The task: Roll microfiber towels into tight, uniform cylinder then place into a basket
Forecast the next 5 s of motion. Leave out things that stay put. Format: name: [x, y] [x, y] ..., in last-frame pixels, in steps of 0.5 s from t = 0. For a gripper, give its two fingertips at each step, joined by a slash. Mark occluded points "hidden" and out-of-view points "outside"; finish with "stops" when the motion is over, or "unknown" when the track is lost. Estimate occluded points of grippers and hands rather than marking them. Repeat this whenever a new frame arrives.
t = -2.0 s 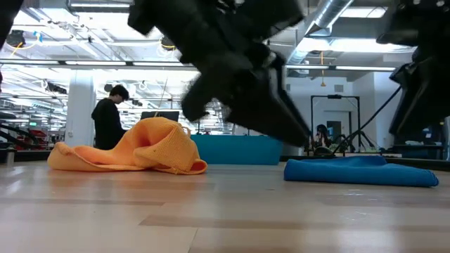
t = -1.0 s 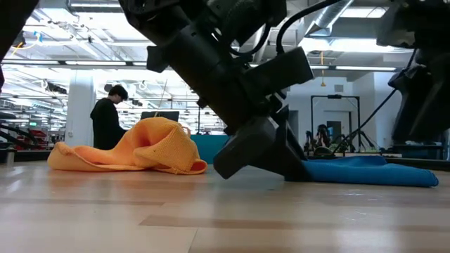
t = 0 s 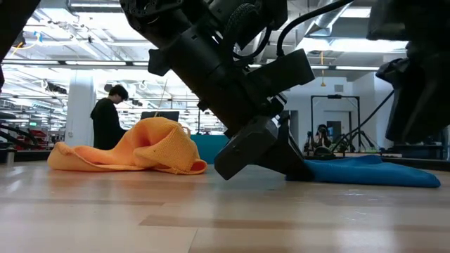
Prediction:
blue microfiber towel: [362, 171] [363, 171] [357, 172] [351, 173] [348, 175] [348, 177] stops
robot's left gripper: [300, 190]/[300, 191] [300, 191]/[300, 192] [298, 175]/[298, 175] [289, 171]/[288, 169] [282, 172]/[282, 170] [262, 185]/[263, 183] [261, 190]/[263, 187] [255, 184]/[256, 175] [234, 161]/[231, 161] [261, 139]/[255, 138] [268, 133]/[258, 130]
robot's right gripper: [412, 143]/[393, 140] [418, 198]/[399, 184] [437, 185]/[434, 184] [416, 161]/[415, 162] outside [446, 204]/[446, 204] [442, 209]/[442, 209] [438, 209]/[438, 210] [432, 209]/[432, 209] stops

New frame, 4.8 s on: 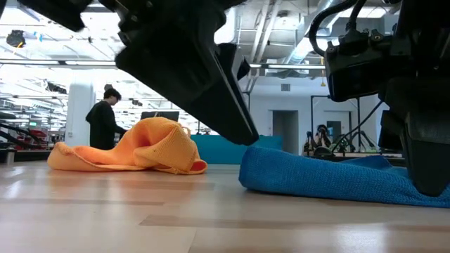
robot's left gripper: [258, 138]/[251, 136] [275, 135]/[269, 132] [288, 158]/[282, 158] [287, 155]/[284, 157] [266, 181]/[265, 184] [263, 183]/[262, 186] [261, 185]/[260, 188] stops
robot's right gripper: [433, 209]/[432, 209] [432, 209]/[432, 209] [432, 208]/[431, 208] [431, 208]/[431, 208] [428, 203]/[424, 206] [404, 186]/[397, 193] [434, 81]/[420, 92] outside [440, 181]/[426, 183] [406, 183]/[403, 184] [417, 146]/[413, 147]

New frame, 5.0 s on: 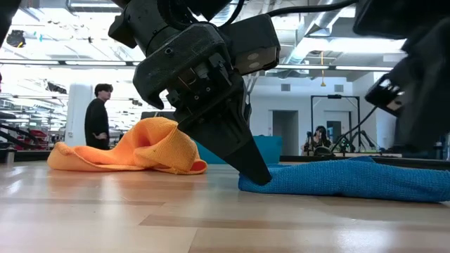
blue microfiber towel: [348, 179] [348, 179] [348, 179] [348, 179] [339, 178] [332, 177] [328, 176] stops
robot's left gripper: [259, 187]/[258, 190] [258, 187]/[258, 190] [258, 188]/[258, 190] [258, 188]/[257, 190] [258, 188]/[257, 191] [258, 186]/[258, 190] [252, 158]/[250, 165] [269, 144]/[264, 152] [269, 164]/[263, 177] [263, 187]/[261, 197] [255, 200]/[255, 200]
robot's right gripper: [417, 146]/[413, 147] [429, 166]/[426, 167] [403, 159]/[402, 159] [421, 171]/[419, 172] [385, 178]/[383, 178] [381, 188]/[380, 189] [372, 190]/[372, 191] [368, 190]/[368, 191] [365, 189]/[365, 189] stops

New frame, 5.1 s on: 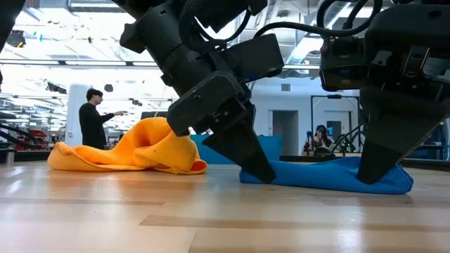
robot's left gripper: [254, 201]/[254, 202] [253, 205]/[253, 206] [253, 206]/[253, 207] [254, 207]/[254, 207] [253, 207]/[253, 207] [253, 207]/[253, 208] [253, 207]/[253, 208] [249, 211]/[249, 210] [225, 206]/[224, 203] [231, 208]/[229, 202] [241, 188]/[234, 174]
robot's right gripper: [365, 188]/[365, 189] [372, 141]/[370, 144] outside [440, 152]/[401, 147] [412, 201]/[376, 183] [405, 179]/[373, 165] [392, 205]/[368, 190] [390, 202]/[389, 201] outside [407, 183]/[406, 183] [410, 182]/[409, 182]

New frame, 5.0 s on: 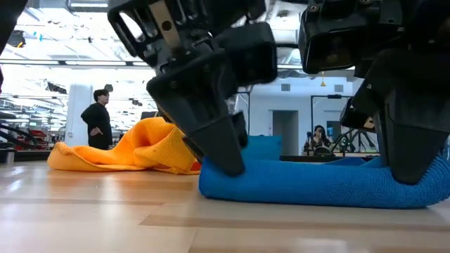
blue microfiber towel: [326, 182] [328, 181] [320, 181] [319, 181] [330, 180] [340, 181] [344, 181] [345, 181] [357, 183] [348, 186] [348, 181]
robot's left gripper: [241, 188]/[234, 174] [224, 145]/[210, 148] [243, 150]/[229, 156] [251, 172]/[239, 183] [253, 170]/[248, 178] [262, 158]/[257, 168] [271, 144]/[263, 161] [273, 170]/[262, 193] [262, 203]/[261, 204] [246, 189]/[246, 186] [252, 178]/[254, 174]
robot's right gripper: [410, 182]/[409, 182] [399, 180]/[397, 181] [388, 179]/[387, 180] [388, 179]/[387, 179] [387, 178]/[386, 179] [399, 179]/[398, 179] [398, 178]/[397, 179] [401, 179]/[399, 180] outside outside outside

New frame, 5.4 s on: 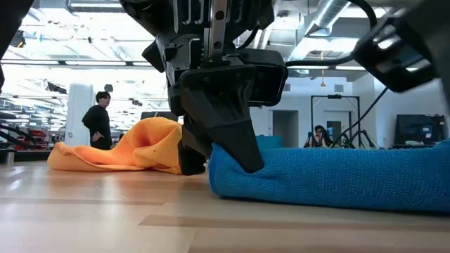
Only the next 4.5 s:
blue microfiber towel: [348, 178] [339, 178] [304, 176] [279, 175] [276, 175] [273, 170] [268, 167] [267, 171] [262, 173] [254, 171]
robot's left gripper: [255, 175]/[256, 171] [255, 173]/[256, 169] [252, 173]/[253, 169] [251, 175]/[252, 171] [247, 183]/[249, 160] [216, 146]/[212, 128] [260, 99]/[247, 85] [251, 166]/[249, 170] [213, 186]/[215, 190] [203, 195]/[204, 198]
robot's right gripper: outside outside/[422, 172] [382, 161]/[359, 162] [331, 169]/[328, 169] [339, 186]/[337, 185] [329, 184]/[332, 185] [321, 183]/[324, 184] [322, 183]/[324, 184] [319, 181]/[321, 183] [337, 136]/[330, 140]

